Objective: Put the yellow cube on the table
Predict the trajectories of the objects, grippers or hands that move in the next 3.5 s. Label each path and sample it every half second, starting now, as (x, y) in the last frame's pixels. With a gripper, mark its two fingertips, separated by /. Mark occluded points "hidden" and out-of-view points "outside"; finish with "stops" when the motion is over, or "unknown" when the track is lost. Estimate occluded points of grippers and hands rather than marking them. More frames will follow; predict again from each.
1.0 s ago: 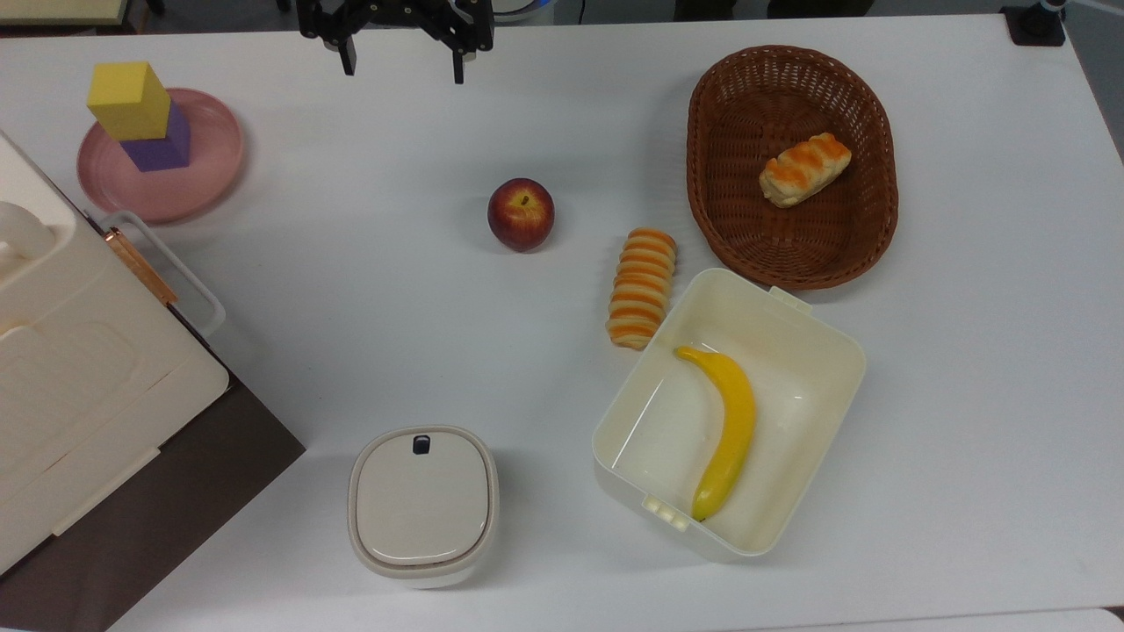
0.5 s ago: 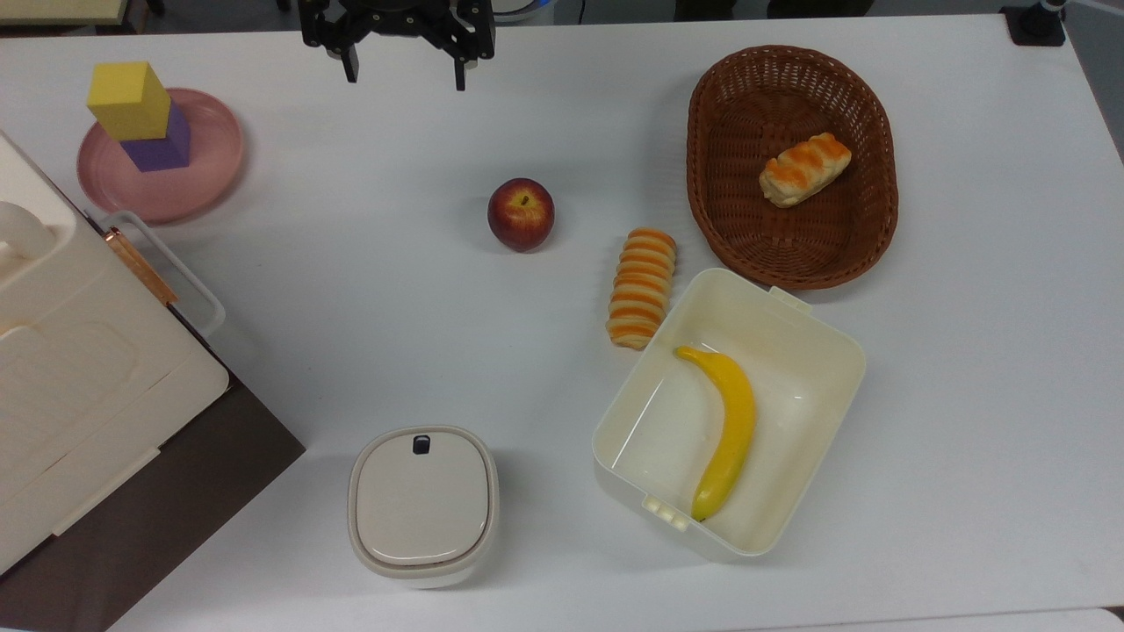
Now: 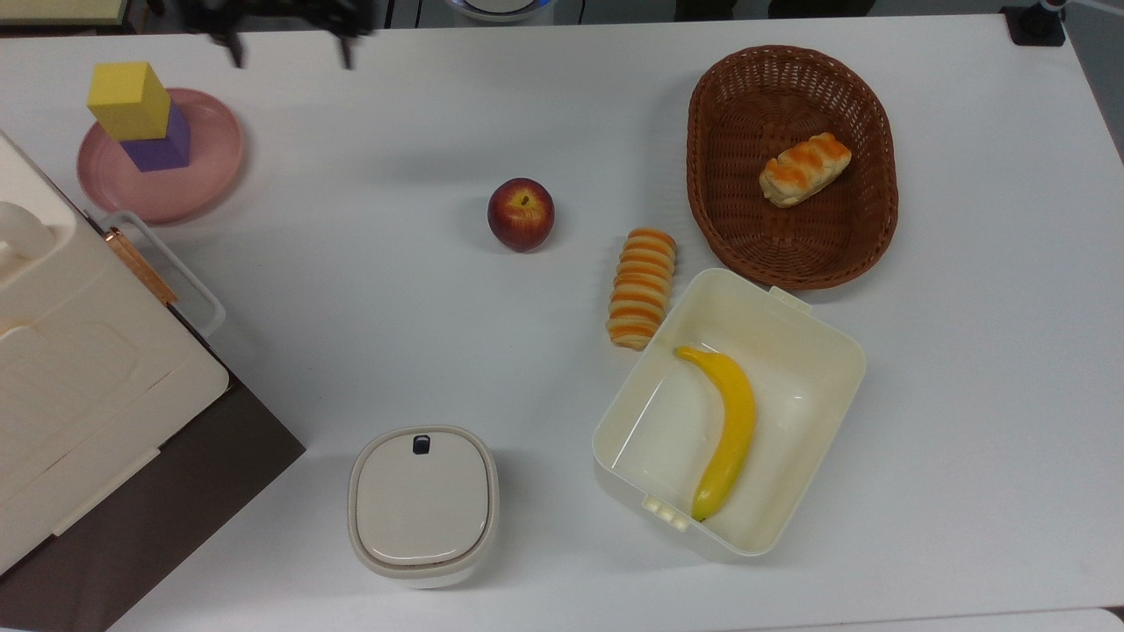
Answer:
yellow cube: (128, 102) (128, 102) (128, 102) (128, 102) (128, 102) (122, 96) (178, 117) (286, 198)
black robot gripper: (239, 67)/(348, 68) (38, 15)/(107, 18) (25, 28)/(106, 29) (59, 62)/(143, 59) (85, 93)/(158, 89) (85, 87)/(151, 90) (137, 104)/(208, 108) (225, 148)/(314, 140)

